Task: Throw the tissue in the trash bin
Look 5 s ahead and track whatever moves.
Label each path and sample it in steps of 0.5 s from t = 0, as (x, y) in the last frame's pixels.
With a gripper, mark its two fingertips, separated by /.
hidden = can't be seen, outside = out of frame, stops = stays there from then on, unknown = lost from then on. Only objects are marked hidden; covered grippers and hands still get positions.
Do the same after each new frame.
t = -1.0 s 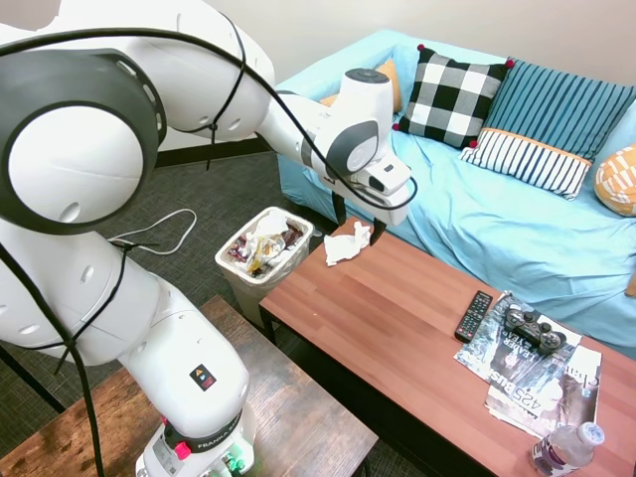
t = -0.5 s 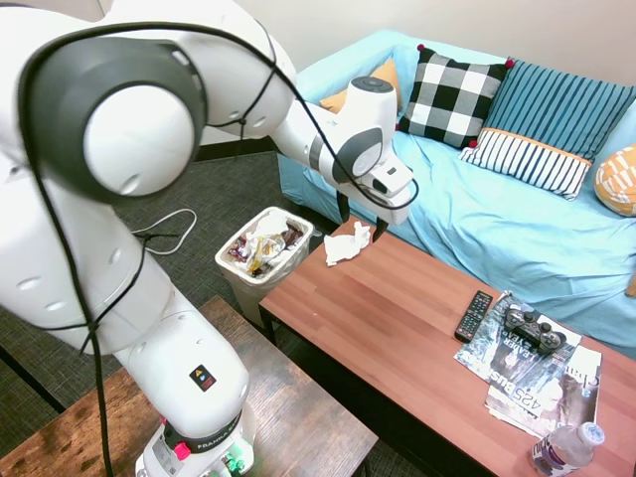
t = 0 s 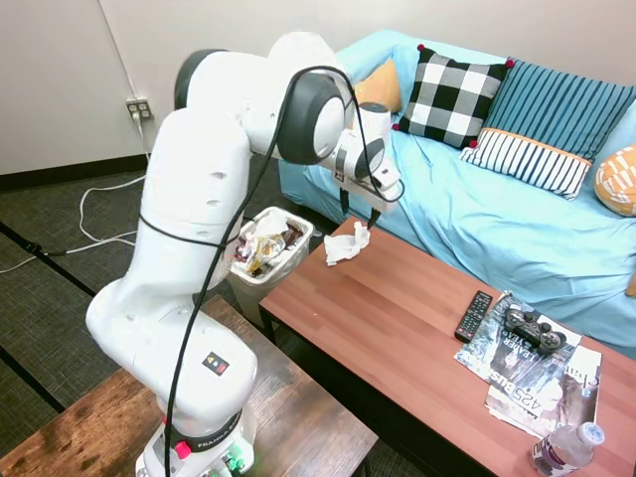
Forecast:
crumpled white tissue: (347, 244) (347, 244) (347, 244) (346, 245) (346, 244) (335, 228) (311, 197) (266, 220) (260, 229) stops
gripper: (369, 225)/(348, 211) (372, 241)/(352, 228) (371, 244)/(353, 231) (364, 244)/(353, 235) (360, 242)/(356, 238) (361, 232)/(361, 232) (319, 186)/(319, 186) (279, 203)/(279, 203) (269, 219)/(269, 219) (274, 223)/(273, 223) (282, 217)/(273, 214)

